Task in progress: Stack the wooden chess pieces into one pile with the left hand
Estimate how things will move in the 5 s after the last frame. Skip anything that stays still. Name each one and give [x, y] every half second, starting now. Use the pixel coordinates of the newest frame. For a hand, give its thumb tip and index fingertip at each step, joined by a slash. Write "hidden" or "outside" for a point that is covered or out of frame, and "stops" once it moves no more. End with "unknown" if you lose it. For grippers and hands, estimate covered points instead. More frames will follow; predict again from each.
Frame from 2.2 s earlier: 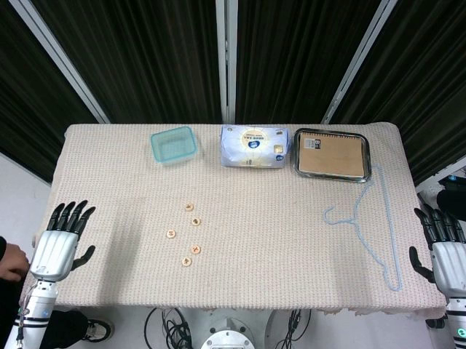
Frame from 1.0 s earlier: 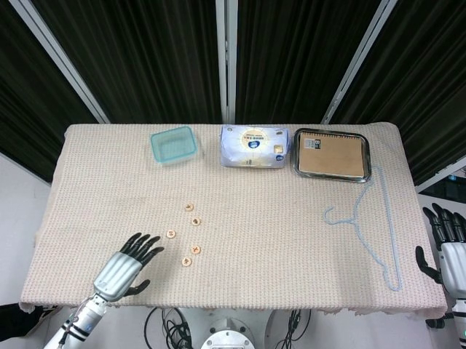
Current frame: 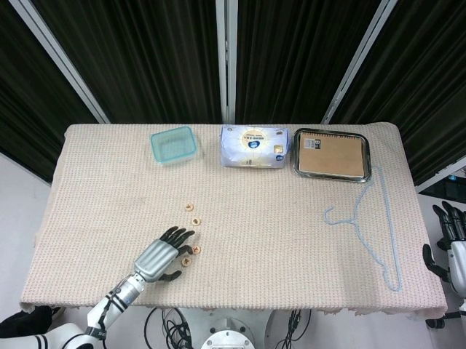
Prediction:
round wooden chess piece: [186, 262] [186, 262] [186, 263] [186, 264] [181, 254] [173, 238] [168, 236] stops
left robot hand: [181, 272]/[192, 254] [182, 268]/[191, 255] [182, 267]/[187, 257] [182, 267]/[186, 258] [177, 258]/[180, 249] [169, 243]/[171, 233] [165, 239]/[167, 230] [167, 238]/[169, 229] [167, 237]/[170, 227] [170, 239]/[174, 226] [183, 248]/[189, 235]

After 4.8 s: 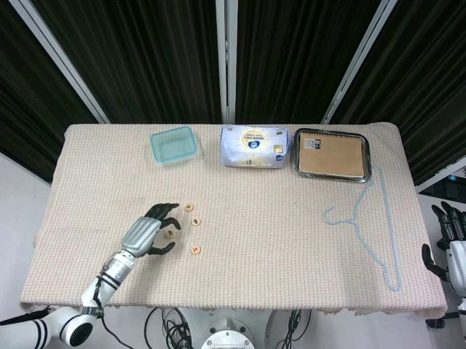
round wooden chess piece: [196, 249] [196, 249] [196, 249] [196, 249] [195, 250] [184, 237] [174, 233] [172, 233] stops
left robot hand: [174, 243]/[179, 229] [194, 254]/[202, 242] [192, 254]/[198, 243] [192, 254]/[198, 245] [194, 254]/[198, 245] [183, 241]/[187, 231] [174, 238]/[177, 228] [171, 238]/[174, 229] [170, 238]/[174, 229] [169, 237]/[173, 228] [174, 237]/[179, 225]

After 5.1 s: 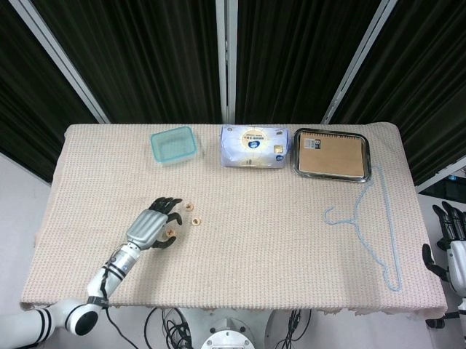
round wooden chess piece: [196, 222] [196, 222] [196, 222] [196, 222] [196, 222] [191, 222] [168, 231] stops
left robot hand: [175, 237]/[181, 224] [195, 230]/[202, 217] [196, 227]/[201, 216] [195, 226]/[199, 217] [197, 226]/[199, 217] [191, 227]/[194, 218] [168, 236]/[170, 227] stops

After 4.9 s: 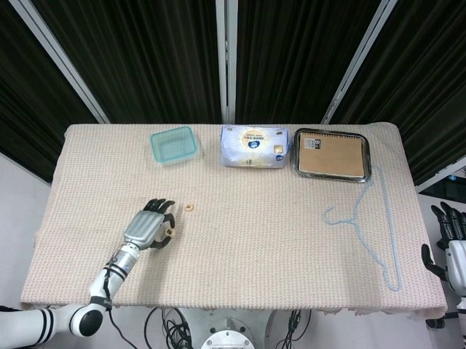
round wooden chess piece: [189, 207] [189, 207] [189, 207] [189, 207] [189, 207] [189, 207] [189, 207] [189, 209] [190, 211] [171, 227] [170, 232]
left robot hand: [170, 237]/[173, 228] [170, 236]/[173, 227] [179, 231]/[185, 214] [189, 216]/[194, 201] [189, 213]/[193, 200] [187, 212]/[189, 203] [188, 212]/[190, 202] [189, 213]/[190, 204] [189, 215]/[192, 206] [170, 232]/[173, 222] [170, 236]/[172, 227]

